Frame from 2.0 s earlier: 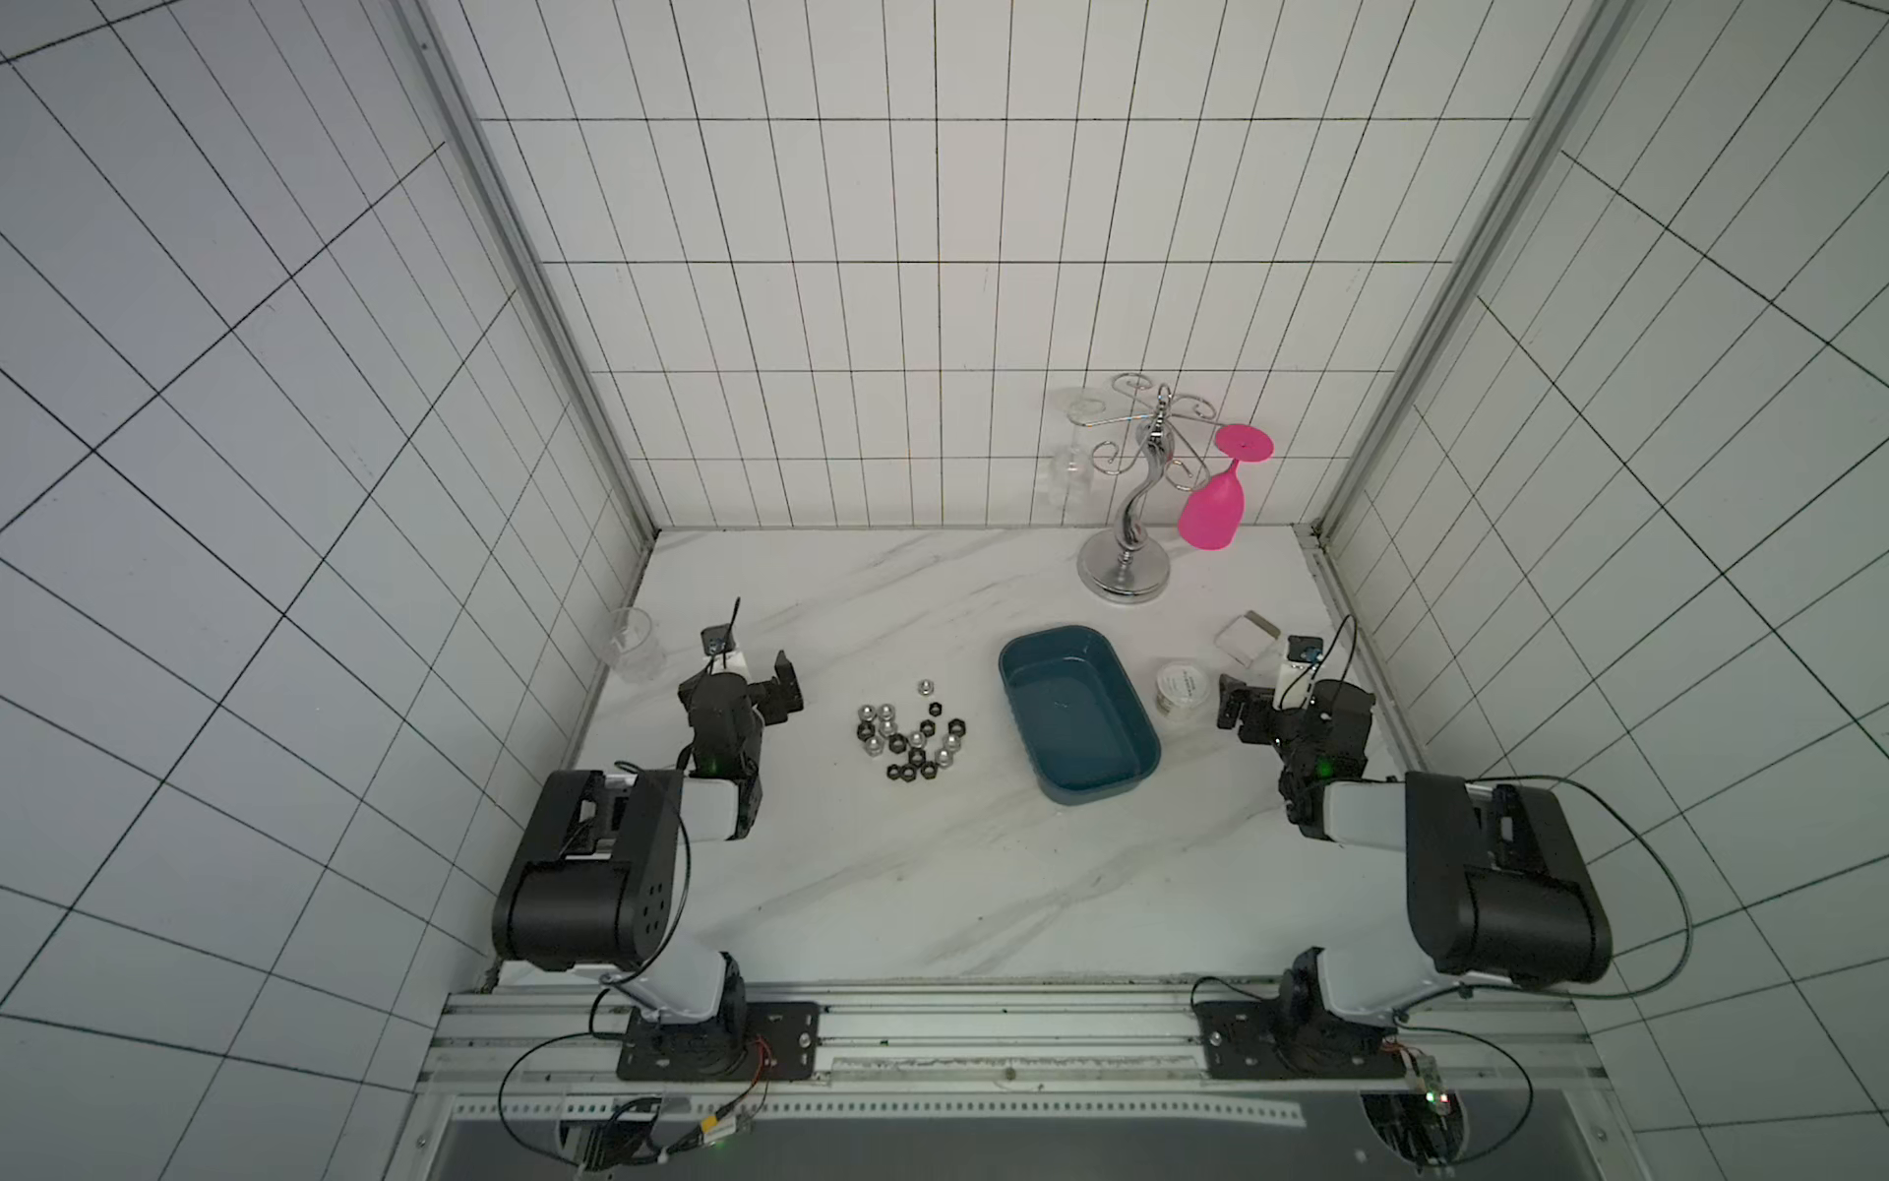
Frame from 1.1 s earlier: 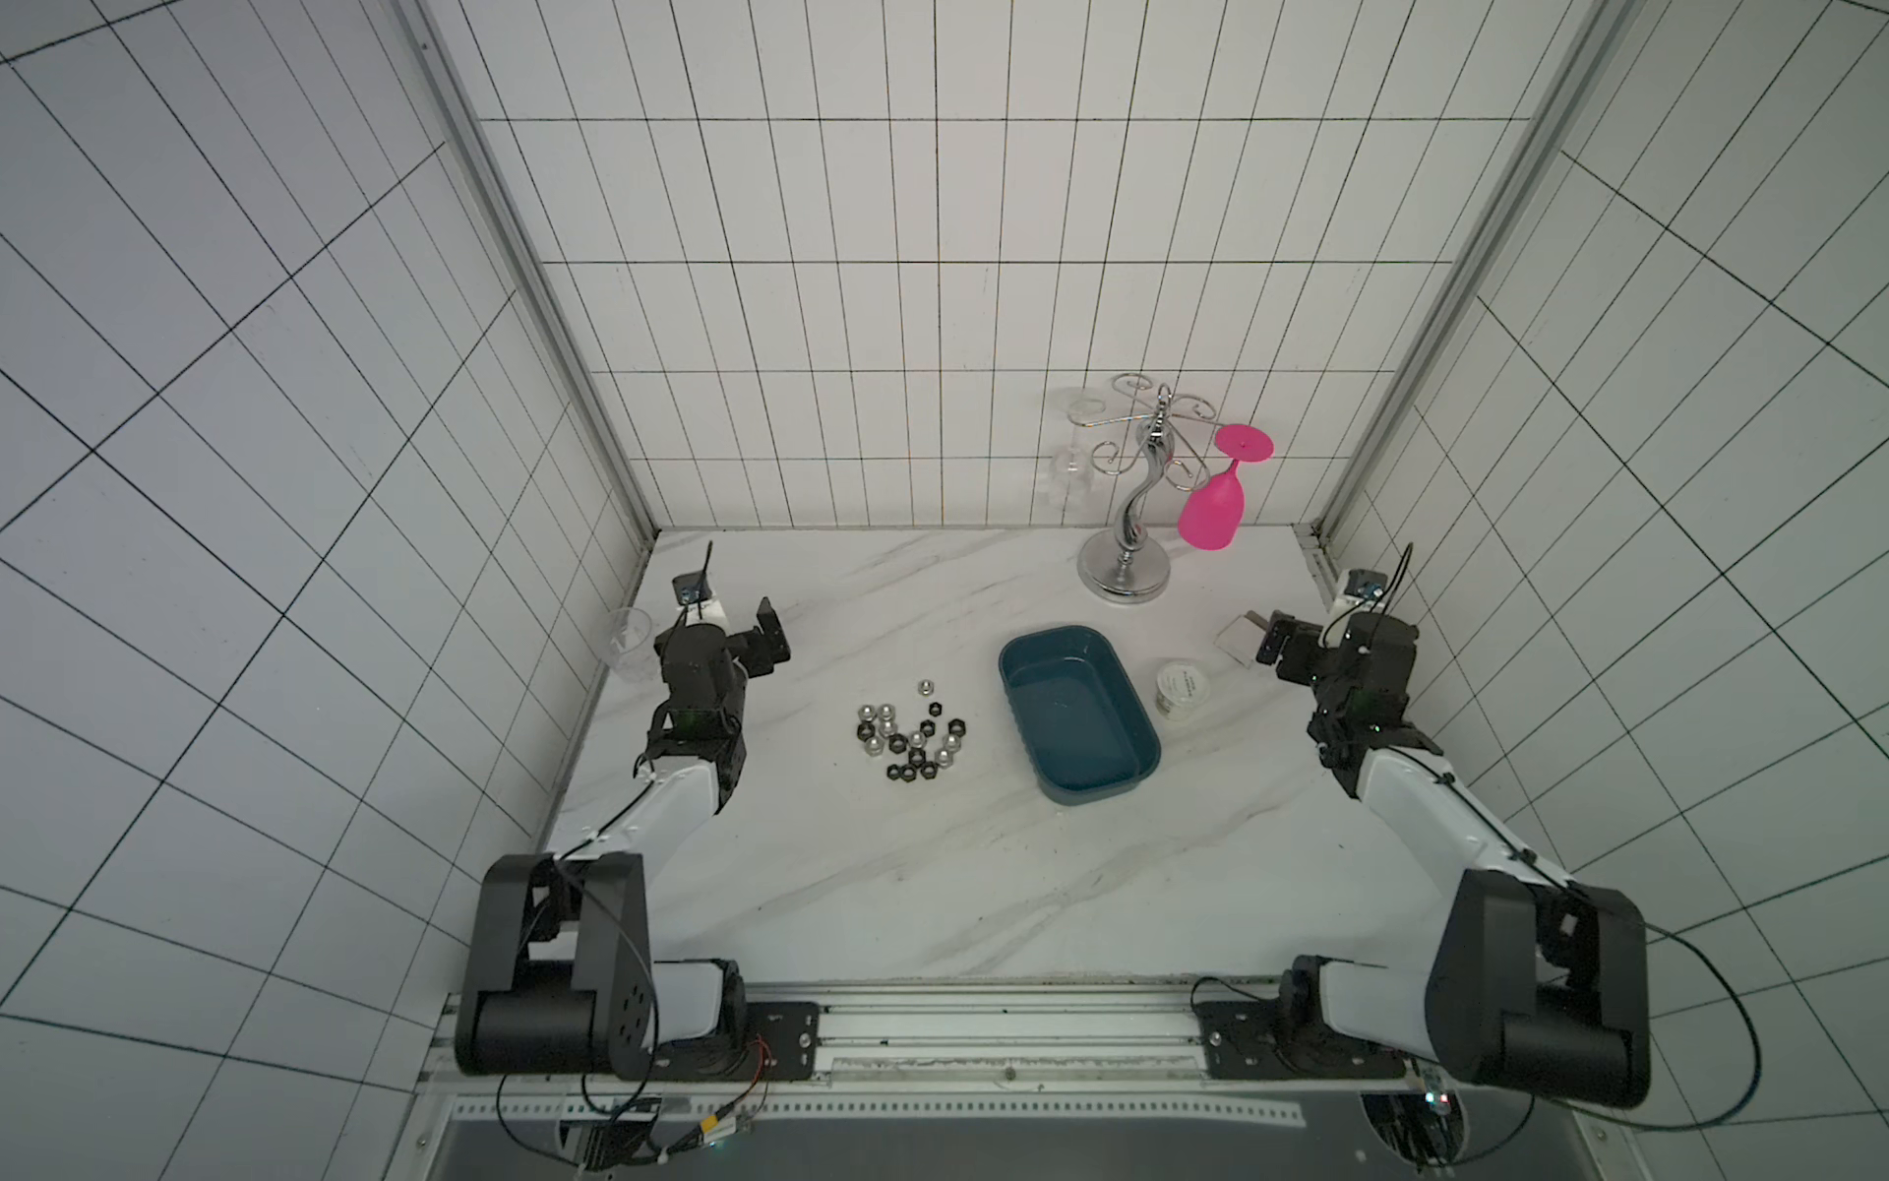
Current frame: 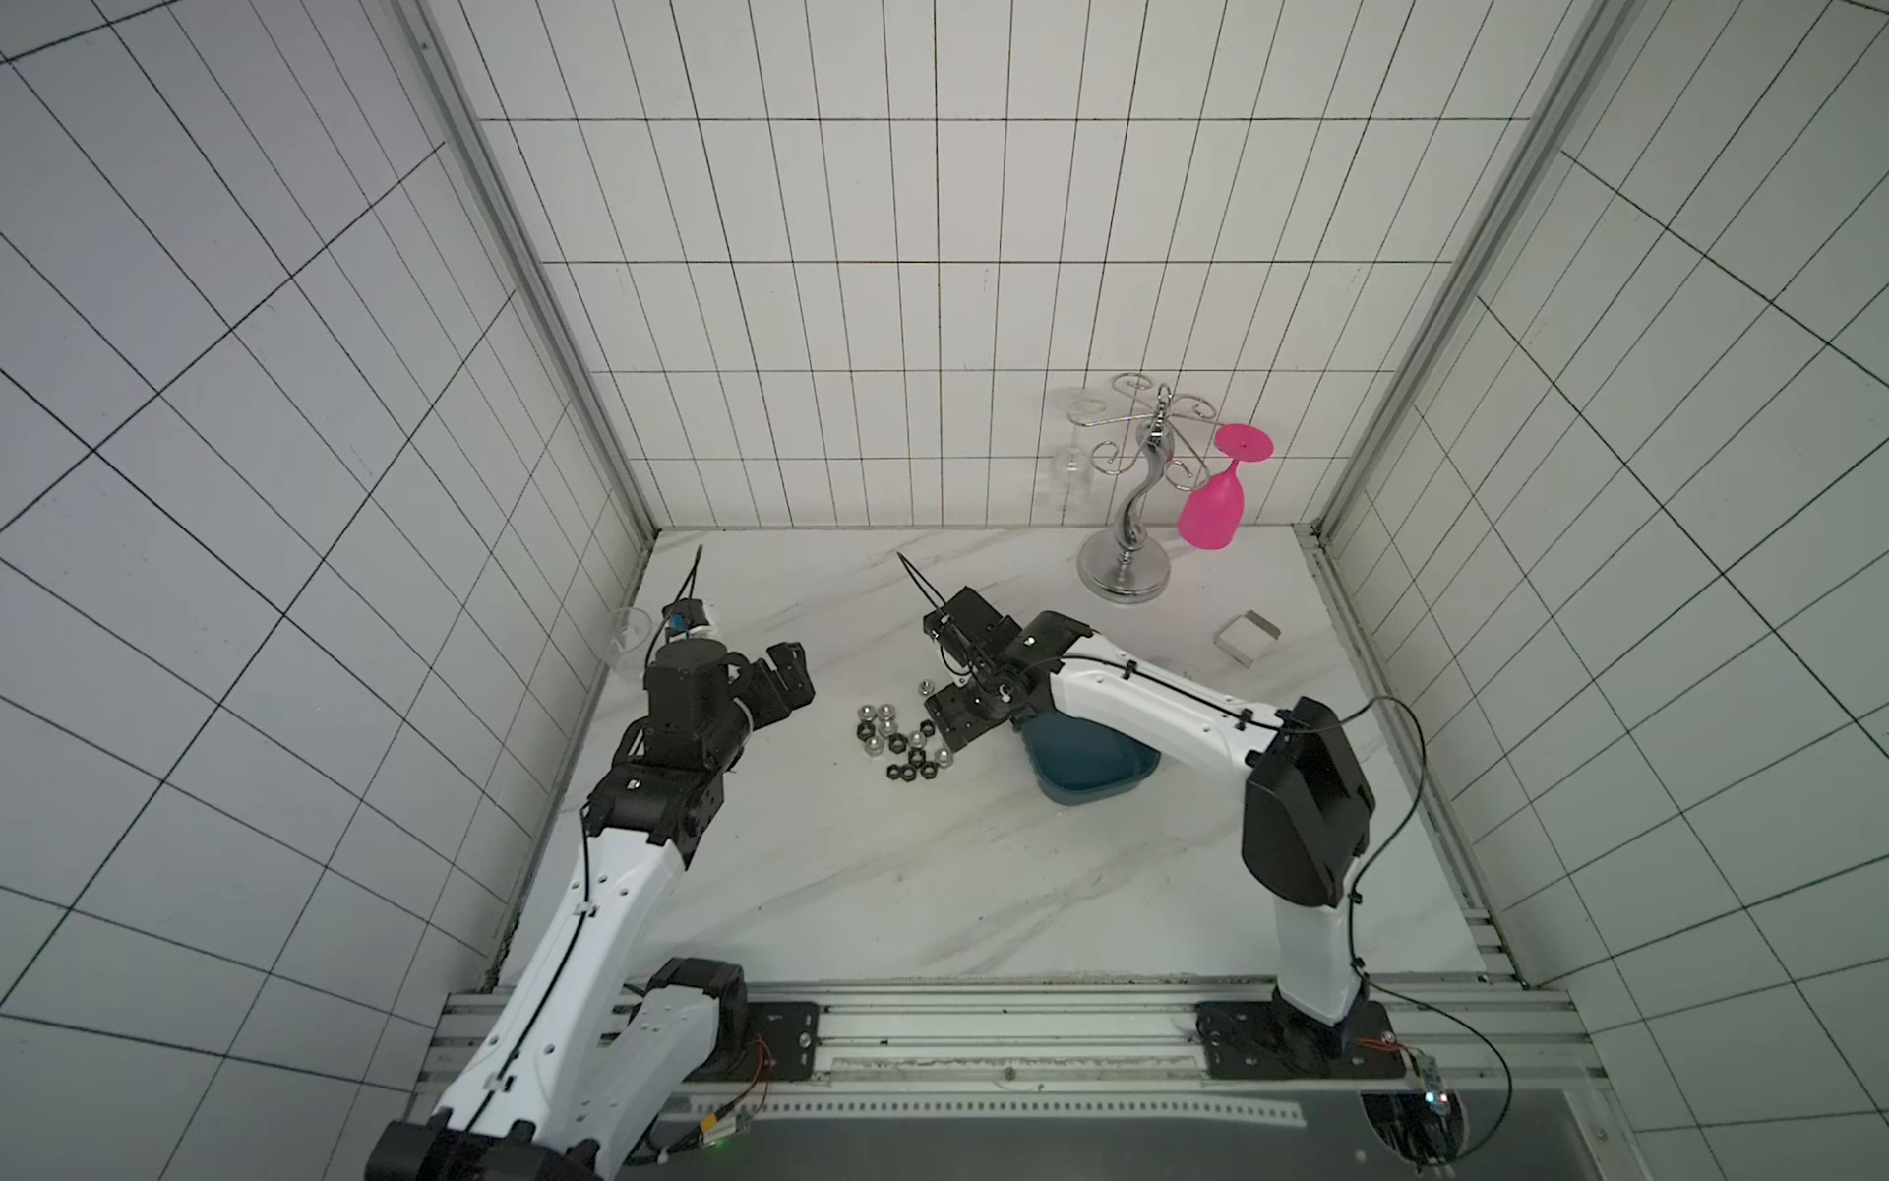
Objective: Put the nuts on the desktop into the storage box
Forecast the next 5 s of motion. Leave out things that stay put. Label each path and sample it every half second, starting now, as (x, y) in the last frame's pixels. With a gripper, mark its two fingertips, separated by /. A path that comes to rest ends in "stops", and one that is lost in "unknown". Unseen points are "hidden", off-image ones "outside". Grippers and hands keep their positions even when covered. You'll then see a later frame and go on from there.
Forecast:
black hex nut: hidden (956, 726) (956, 726) (956, 726) hidden hidden hidden (1054, 671) (1054, 673) (1054, 673) hidden
robot's left gripper: (729, 678)/(798, 649) (737, 681)/(806, 652) (737, 681)/(806, 653) (737, 681)/(806, 653) (741, 681)/(810, 653) (780, 677)/(848, 656) (787, 676)/(855, 655) (785, 673)/(854, 652) (775, 676)/(844, 653) (753, 680)/(822, 651) (753, 683)/(822, 655)
robot's right gripper: (941, 727)/(990, 698) (949, 712)/(982, 696) (950, 726)/(983, 711) (952, 730)/(974, 720) (954, 676)/(968, 671) (1071, 662)/(1086, 660) (1053, 664)/(1067, 663) (1045, 670)/(1070, 667) (978, 609)/(1014, 600) (916, 677)/(950, 661) (912, 682)/(946, 666)

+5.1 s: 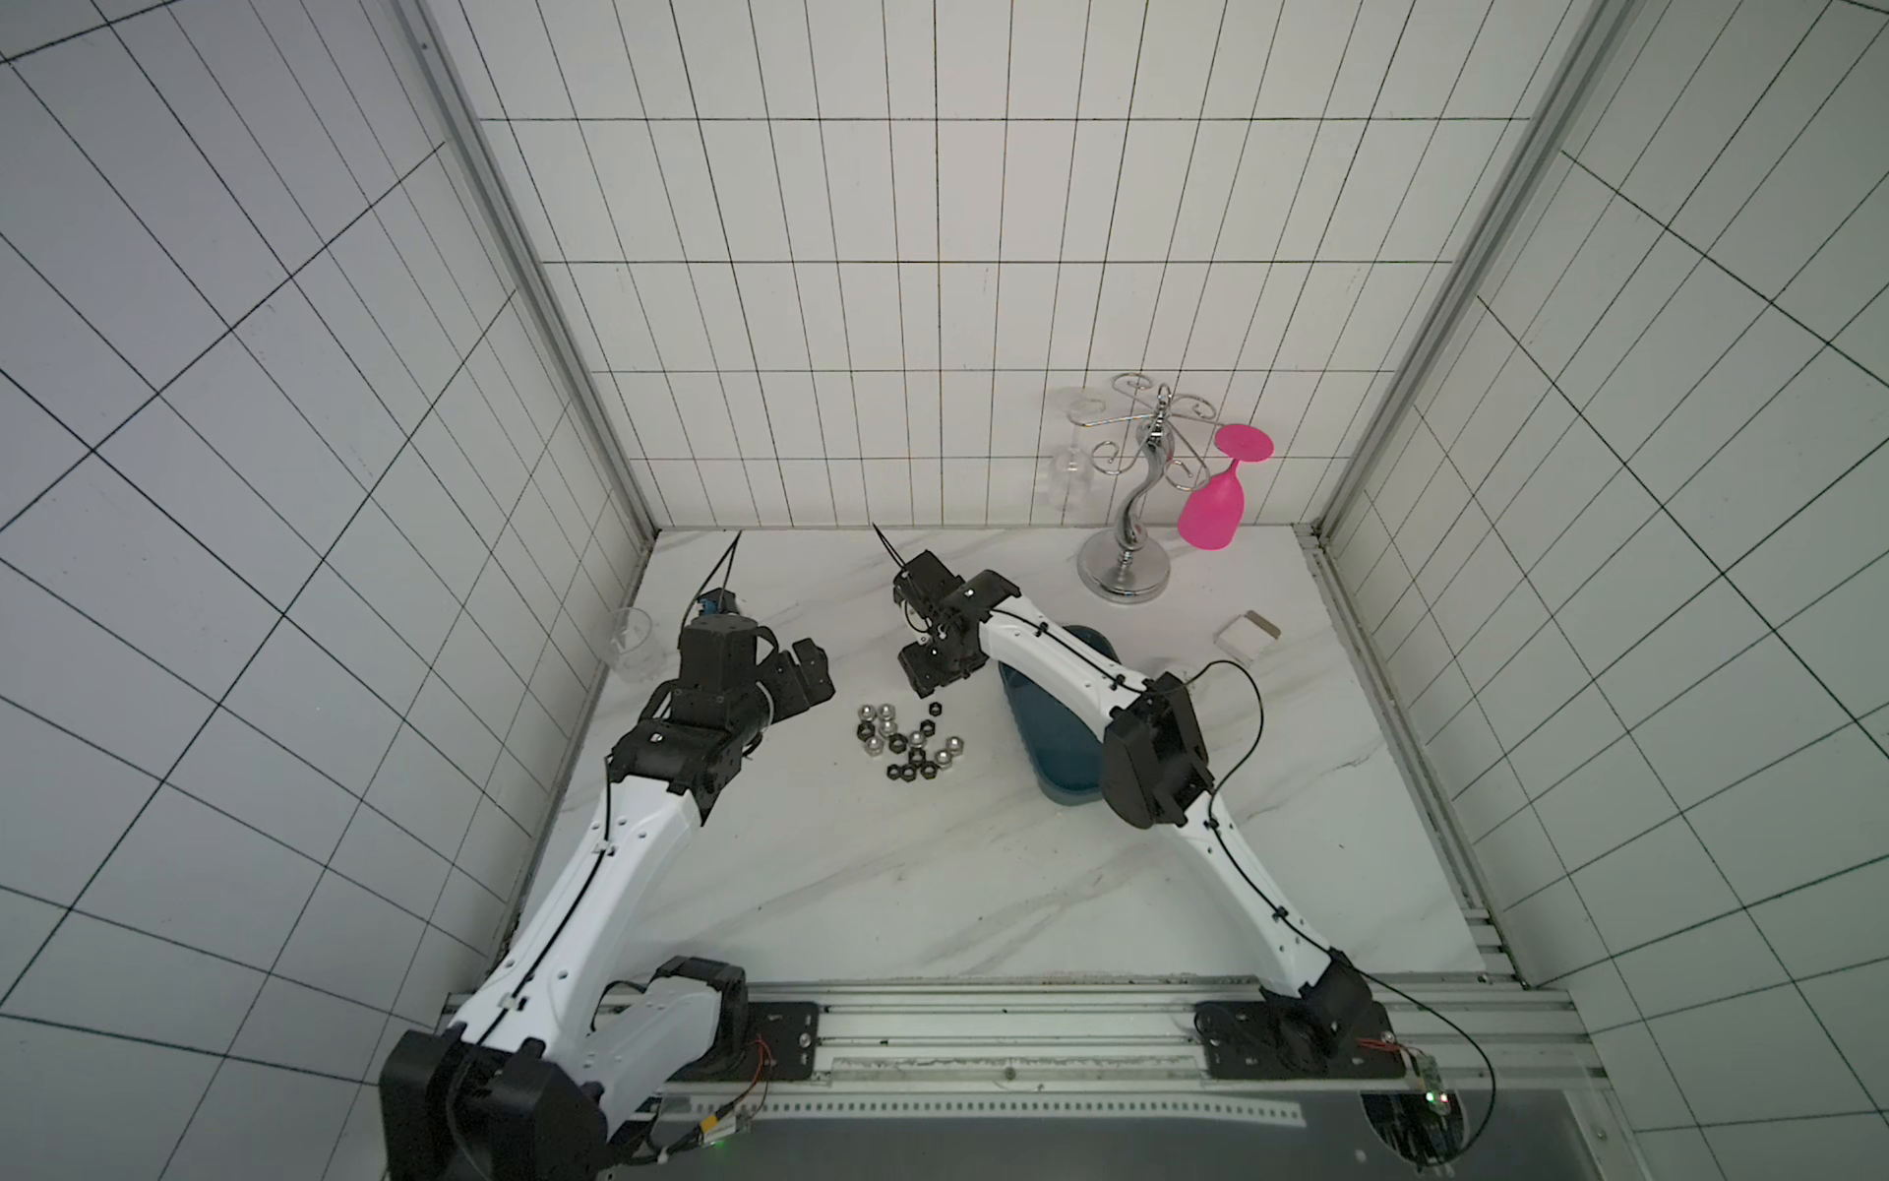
robot's left gripper: (753, 684)/(822, 656) (749, 687)/(819, 659) (749, 687)/(818, 659) (768, 690)/(835, 661) (779, 690)/(844, 660) (776, 689)/(842, 660) (795, 694)/(861, 669) (780, 689)/(847, 662) (770, 698)/(837, 668) (758, 701)/(826, 671) (751, 706)/(819, 676)
robot's right gripper: (913, 687)/(946, 670) (914, 697)/(933, 686) (913, 677)/(926, 671) (1023, 649)/(1038, 644) (1065, 707)/(1078, 704) (1043, 700)/(1072, 694) (1064, 634)/(1106, 628) (1001, 674)/(1039, 662) (951, 740)/(984, 725) (938, 735)/(967, 723) (947, 758)/(972, 748)

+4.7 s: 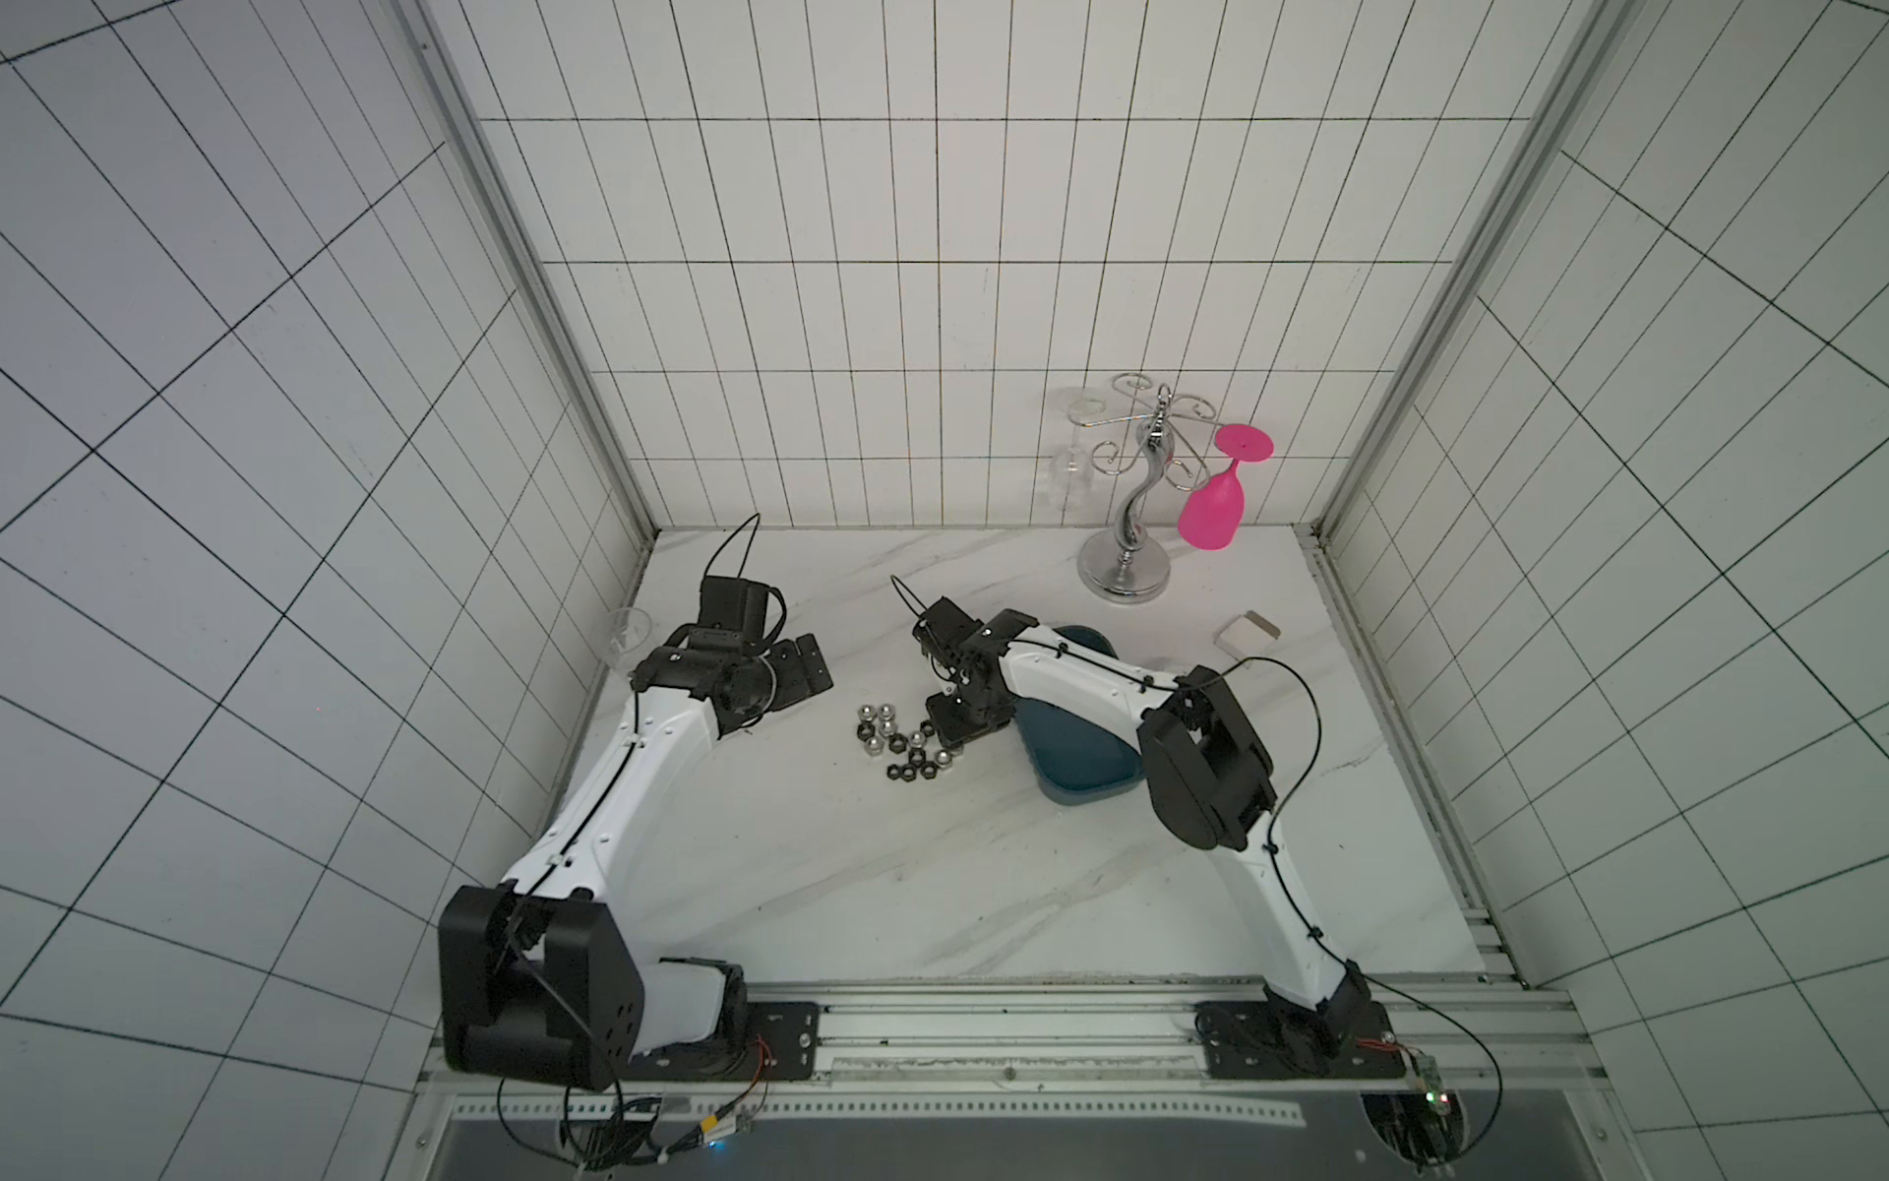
silver hex nut: (953, 744) hidden hidden hidden hidden (1074, 706) hidden hidden hidden hidden (1074, 706)
robot's right gripper: (943, 745)/(971, 733) (953, 759)/(968, 753) (972, 693)/(989, 688) (1095, 713)/(1112, 712) (1076, 720)/(1092, 718) (1051, 688)/(1081, 683) (955, 758)/(985, 735) (942, 799)/(970, 774) (936, 780)/(950, 766) (940, 724)/(953, 713) (1075, 705)/(1090, 702)

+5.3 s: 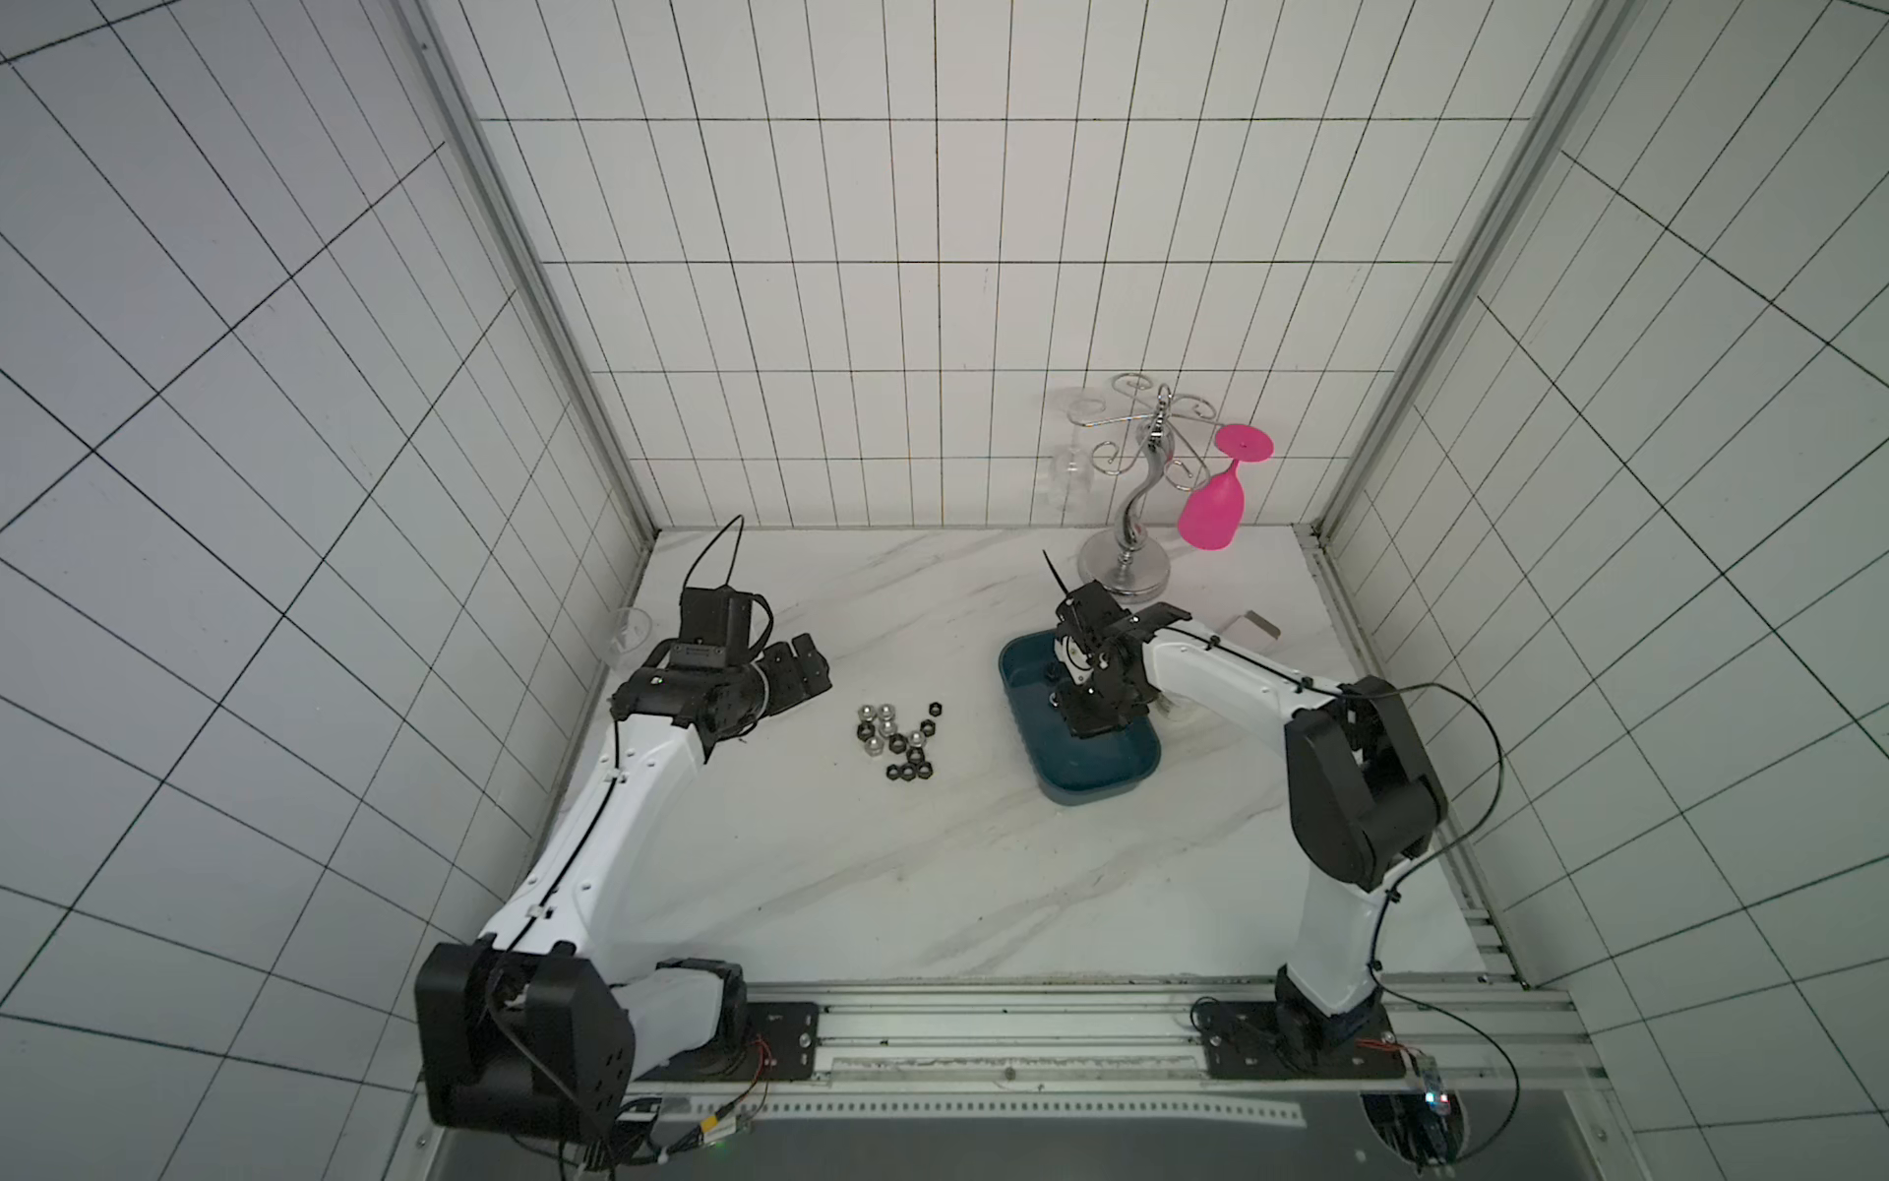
black hex nut: (924, 771) (924, 771) (924, 771) (924, 771) hidden hidden hidden hidden (1048, 717) stops
robot's right gripper: (1075, 732)/(1090, 729) (1059, 728)/(1082, 723) (1033, 684)/(1064, 674) (947, 783)/(976, 760) (921, 793)/(948, 769) (918, 782)/(930, 771) (943, 716)/(957, 707) (1067, 716)/(1081, 712) (1049, 727)/(1064, 723) (1039, 719)/(1067, 712) (966, 720)/(997, 701)

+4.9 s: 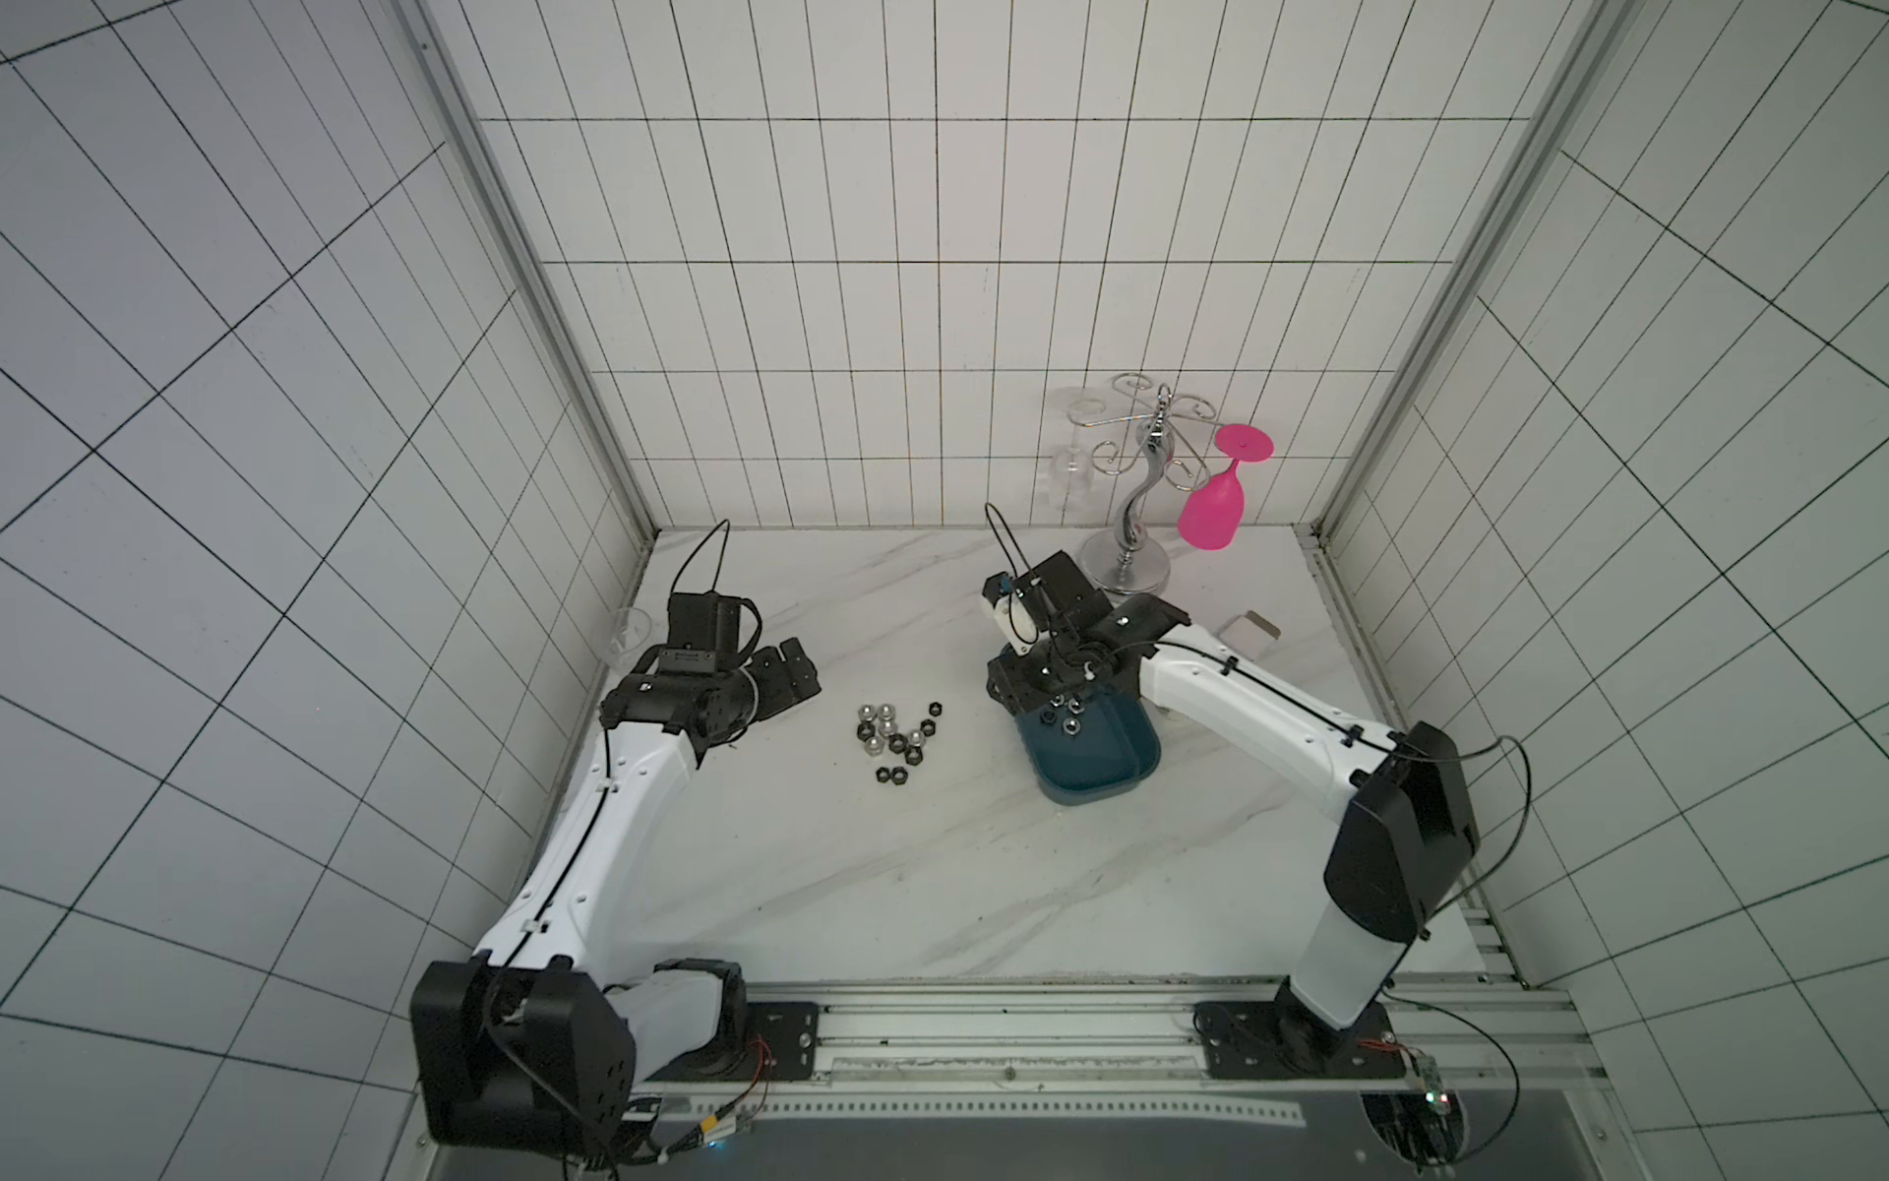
black hex nut: (915, 756) (915, 756) hidden hidden hidden hidden (1104, 744) (1101, 747) (1101, 747) hidden hidden
robot's right gripper: (989, 694)/(1021, 678) (937, 765)/(964, 746) (914, 777)/(940, 756) (906, 761)/(924, 747) (938, 749)/(953, 739) (1083, 702)/(1100, 698) (1098, 745)/(1116, 741) (1084, 707)/(1113, 702) (959, 750)/(990, 731) (898, 790)/(926, 766) (882, 790)/(906, 767)

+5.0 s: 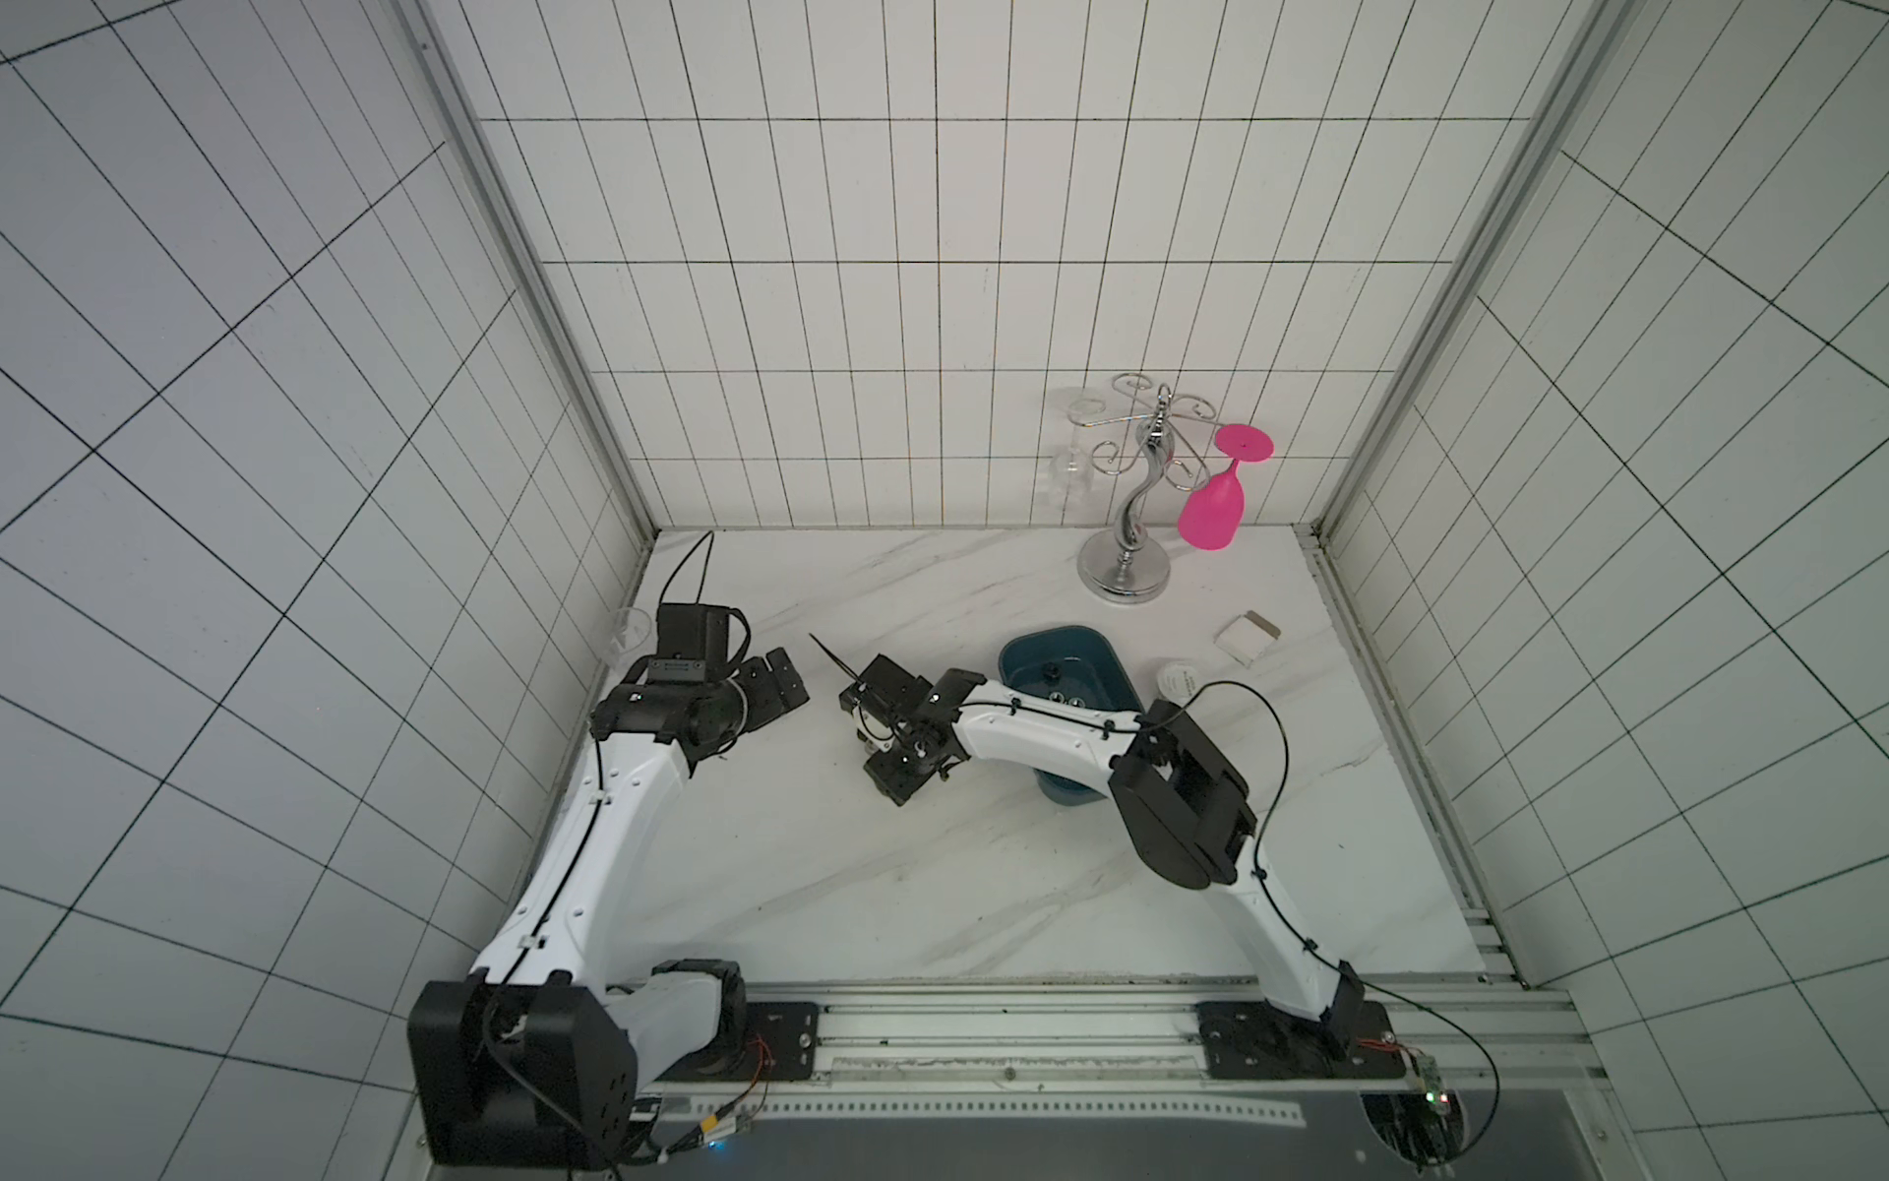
robot's left gripper: (732, 719)/(798, 681) (731, 718)/(798, 681) (757, 711)/(823, 678) (765, 712)/(830, 679) (763, 703)/(828, 671) (746, 708)/(812, 672) (722, 727)/(789, 688) (682, 748)/(749, 701) (681, 751)/(748, 704) (682, 751)/(749, 704) (746, 720)/(811, 684)
robot's right gripper: (882, 790)/(906, 767) (904, 767)/(916, 757) (1050, 664)/(1064, 660) (1073, 681)/(1088, 679) (1068, 684)/(1092, 680) (988, 684)/(1018, 671) (927, 743)/(955, 726) (878, 787)/(905, 766) (870, 783)/(896, 763) (881, 779)/(891, 770) (988, 668)/(1001, 663)

